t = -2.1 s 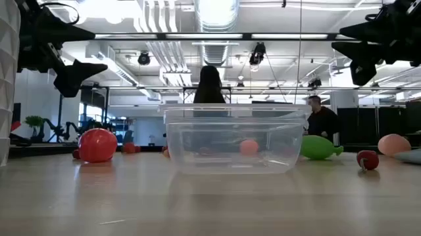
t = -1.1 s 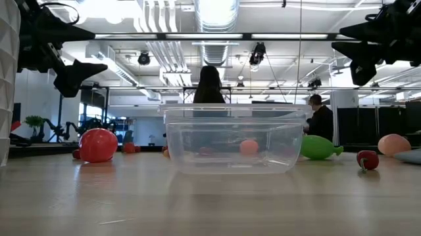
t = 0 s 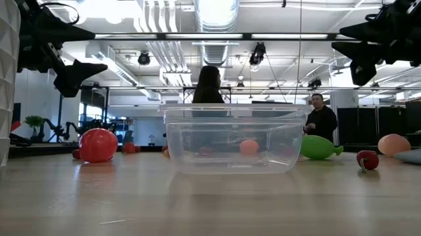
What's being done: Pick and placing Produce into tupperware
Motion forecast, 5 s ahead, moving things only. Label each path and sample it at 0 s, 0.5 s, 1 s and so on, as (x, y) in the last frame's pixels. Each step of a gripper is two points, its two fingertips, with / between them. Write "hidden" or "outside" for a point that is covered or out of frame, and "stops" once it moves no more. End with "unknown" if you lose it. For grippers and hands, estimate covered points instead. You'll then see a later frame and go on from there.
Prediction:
robot's left gripper: (105, 73)/(95, 48) (105, 74)/(95, 48) (105, 73)/(95, 48) (105, 73)/(95, 48) (105, 73)/(95, 48) (106, 69)/(95, 43) (106, 33)/outside (108, 45)/(103, 20) (111, 59)/(109, 36) (111, 62)/(111, 40) (111, 63)/(111, 40)
robot's right gripper: (338, 35)/(331, 46) (338, 35)/(331, 46) (338, 26)/(331, 37) (333, 23)/(329, 32) (336, 12)/(331, 25) (334, 20)/(330, 33) outside (307, 44)/(314, 51) (330, 65)/(338, 66) (346, 92)/(346, 92) (344, 102)/(337, 100)

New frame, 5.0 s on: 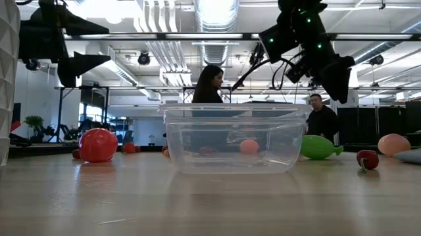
peach-colored balloon: (394, 145) (394, 145) (394, 145) (394, 145) (394, 145) (394, 145) (394, 145) (395, 145) (394, 145) (391, 135) (389, 146)
robot's left gripper: (111, 63)/(111, 40) (111, 65)/(112, 43) (109, 68)/(113, 48) stops
robot's right gripper: (345, 102)/(337, 99) (370, 107)/(373, 103) (408, 121)/(402, 118) (406, 130)/(396, 128) (397, 138)/(391, 135) (403, 142)/(397, 139) (416, 150)/(408, 146) (405, 157)/(401, 152) (408, 156)/(404, 152) (385, 125)/(391, 129) (353, 111)/(357, 112)

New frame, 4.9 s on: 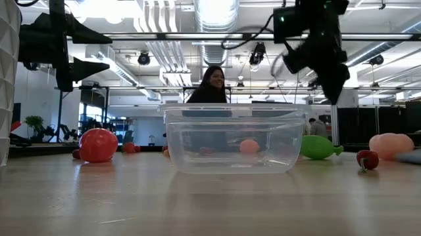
peach-colored balloon: (391, 146) (380, 146) (374, 146) (371, 146) (371, 146) (371, 146) (369, 143) (343, 132) (302, 115) (261, 99) (248, 136)
robot's right gripper: (331, 101)/(336, 106) (373, 133)/(380, 127) (370, 145)/(381, 136) (357, 149)/(375, 140) (359, 156)/(380, 148) (359, 157)/(379, 150) (362, 155)/(379, 150) (340, 129)/(358, 131) (284, 77)/(297, 92) (241, 93)/(253, 108) (236, 81)/(249, 95)

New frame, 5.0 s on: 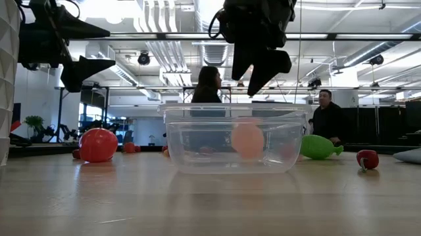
peach-colored balloon: (247, 140) (239, 145) stops
robot's left gripper: (115, 69)/(111, 45) (115, 68)/(111, 44) (115, 55)/(111, 27) (111, 48)/(114, 24) (123, 9)/outside (127, 39)/(138, 24) (82, 103)/(91, 104) (98, 111)/(96, 114) (86, 140)/(85, 142) (84, 134)/(83, 134) (85, 144)/(76, 148)
robot's right gripper: (237, 80)/(251, 94) (284, 77)/(291, 86) (276, 40)/(292, 54) (277, 34)/(293, 48) (291, 37)/(304, 47) (299, 41)/(310, 51) (299, 57)/(309, 67) (287, 57)/(300, 70) stops

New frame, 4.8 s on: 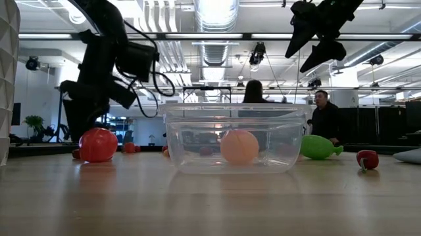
small dark red fruit: (79, 154) (79, 154) (79, 154) (79, 154) (79, 154) (79, 154) (87, 136) (138, 89) (192, 66) (210, 123) (213, 161)
robot's left gripper: (81, 142)/(76, 143) (90, 141)/(79, 143) (87, 139)/(75, 141) (90, 145)/(80, 147) (82, 157)/(71, 159) (82, 156)/(76, 158) (85, 147)/(82, 148) (148, 86)/(147, 84) (202, 69)/(200, 63) (216, 70)/(218, 47) (118, 83)/(139, 77)
robot's right gripper: (287, 59)/(300, 72) (287, 59)/(301, 72) (287, 59)/(301, 72) (287, 59)/(301, 72) (287, 60)/(301, 72) (287, 60)/(301, 72) (288, 60)/(301, 72) (288, 60)/(301, 72) (293, 59)/(305, 74) (305, 61)/(316, 75) (301, 61)/(313, 74)

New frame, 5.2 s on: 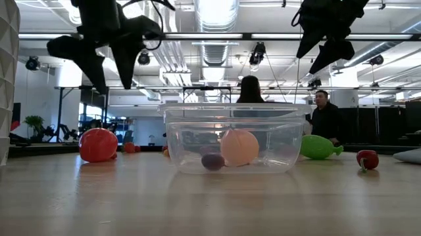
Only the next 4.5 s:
robot's left gripper: (107, 94)/(127, 90) (85, 99)/(104, 98) (75, 99)/(104, 99) (71, 112)/(113, 112) (82, 118)/(119, 121) (81, 136)/(120, 136) (77, 143)/(115, 145) (79, 148)/(118, 148) (79, 150)/(118, 150) (84, 149)/(121, 149)

